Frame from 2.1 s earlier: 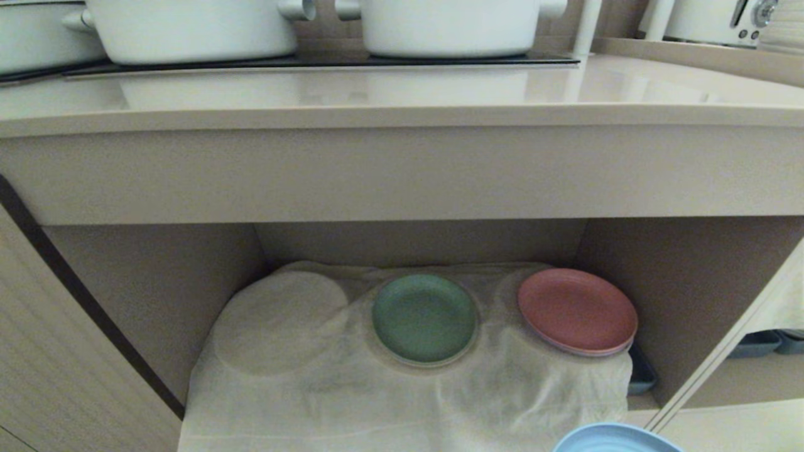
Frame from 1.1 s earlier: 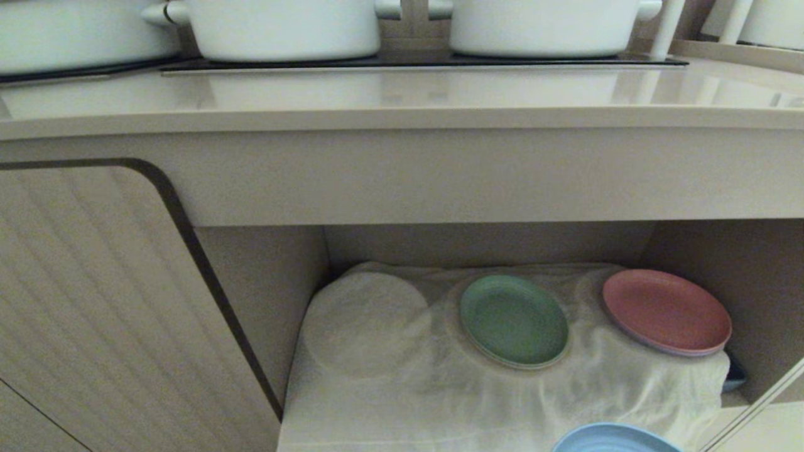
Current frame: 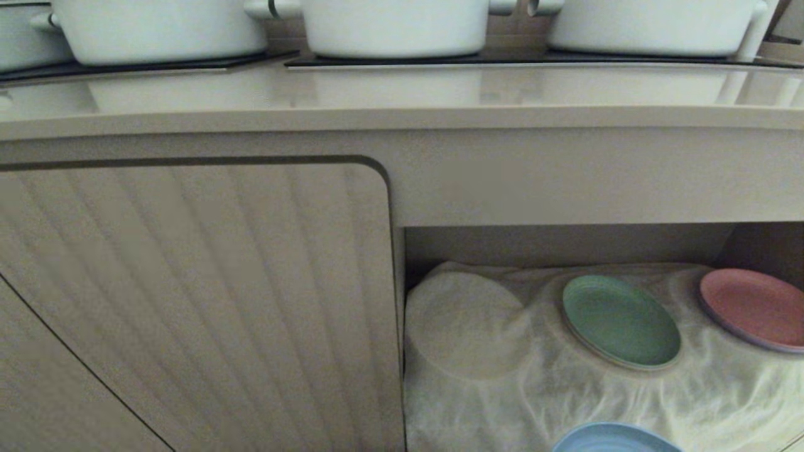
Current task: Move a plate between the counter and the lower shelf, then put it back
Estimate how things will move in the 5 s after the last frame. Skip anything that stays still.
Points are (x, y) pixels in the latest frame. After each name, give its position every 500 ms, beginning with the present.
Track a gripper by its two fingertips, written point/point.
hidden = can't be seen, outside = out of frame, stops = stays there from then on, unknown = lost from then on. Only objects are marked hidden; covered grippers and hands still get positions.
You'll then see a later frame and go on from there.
blue plate: (618, 444) (618, 446) (609, 444) (589, 435) (572, 419) (555, 401) (536, 382) (519, 359) (502, 338) (492, 329) (487, 326)
robot's right gripper: outside outside outside outside outside (622, 418)/(625, 419) (597, 387)/(600, 388) (574, 360)/(577, 361) (555, 347)/(558, 349) (543, 338)/(545, 339) (537, 334)/(540, 335)

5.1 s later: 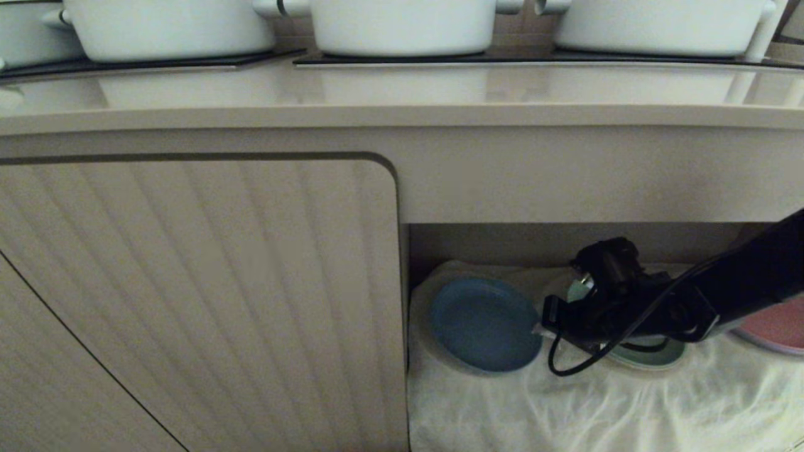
robot's right gripper: (536, 333)/(539, 334) (531, 331)/(534, 332) (531, 333)/(533, 334) (529, 330)/(532, 332) (528, 330)/(531, 332) (519, 326)/(539, 337) (514, 327)/(550, 347) (517, 329)/(560, 353) (527, 342)/(573, 368) (556, 359)/(566, 365) (575, 379)/(577, 380)

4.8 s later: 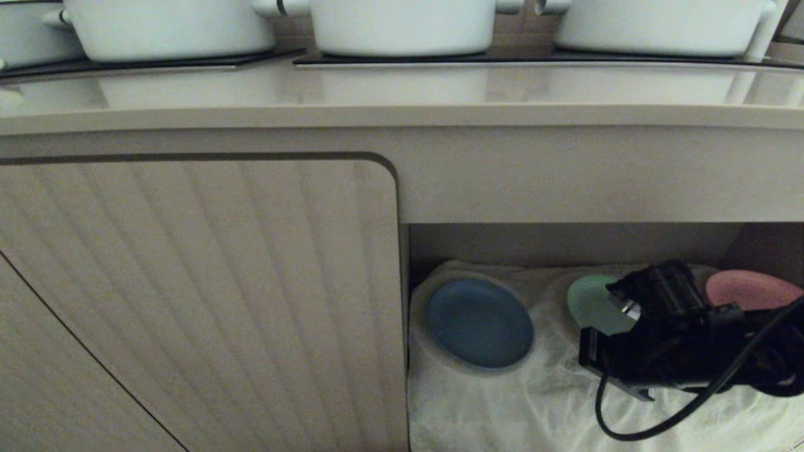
robot's right gripper: (568, 370)/(570, 371) (591, 399)/(593, 400) (631, 437)/(633, 438) (680, 449)/(683, 450) outside (776, 441)/(779, 441) outside outside stops

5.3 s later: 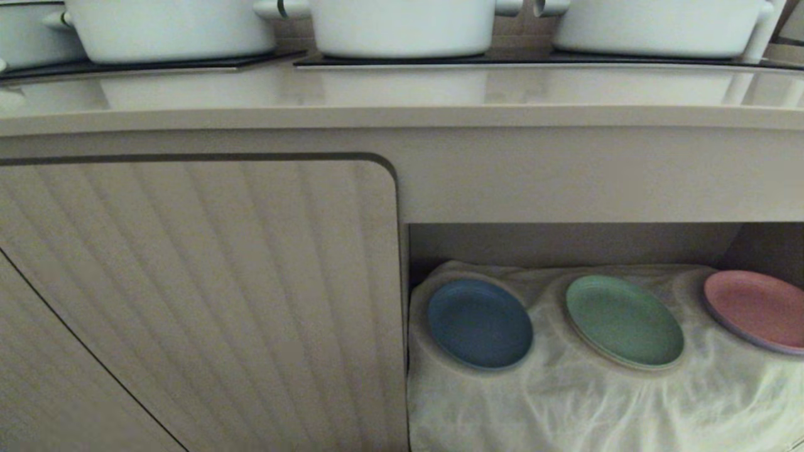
robot's right gripper: outside outside (759, 376)/(761, 374) (646, 380)/(648, 379) (583, 379)/(585, 378) (554, 365)/(556, 365) (529, 348)/(531, 347) (522, 349)/(524, 349) (529, 346)/(530, 346) (526, 343)/(547, 342) (516, 336)/(548, 336)

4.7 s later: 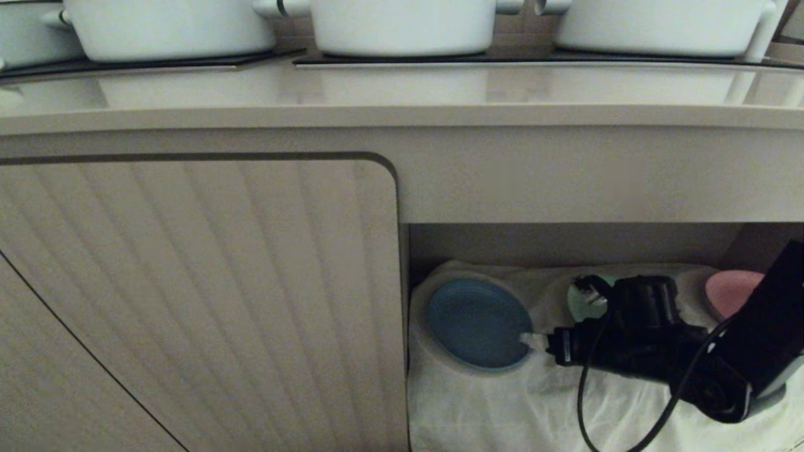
robot's right gripper: (522, 339)/(549, 338) (513, 334)/(546, 335) (505, 329)/(541, 334) (499, 324)/(535, 330) (498, 325)/(536, 331) (497, 325)/(535, 331) (496, 322)/(533, 327) (496, 322)/(533, 328) (498, 321)/(535, 327) (505, 325)/(545, 331) (501, 324)/(540, 325)

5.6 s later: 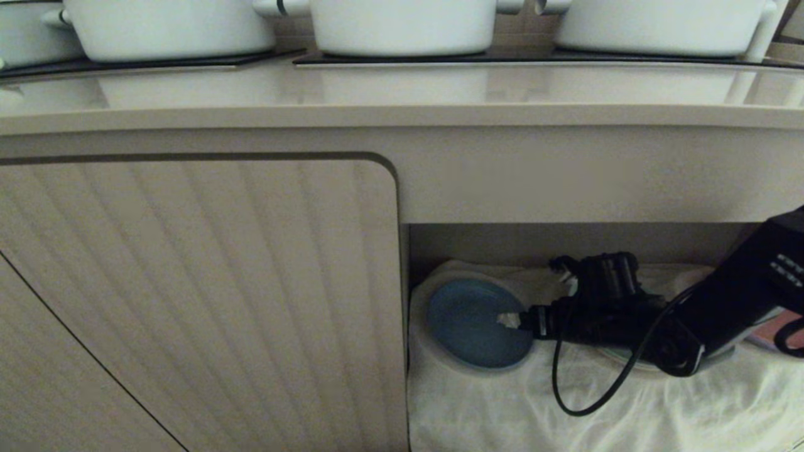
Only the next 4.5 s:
robot's right gripper: (499, 320)/(539, 320) (491, 326)/(530, 324) (488, 331)/(527, 329) (487, 327)/(526, 326) (487, 330)/(525, 328) (497, 331)/(516, 330) (506, 331)/(509, 330) (509, 330)/(512, 330) (517, 336)/(520, 336) (529, 347)/(532, 347)

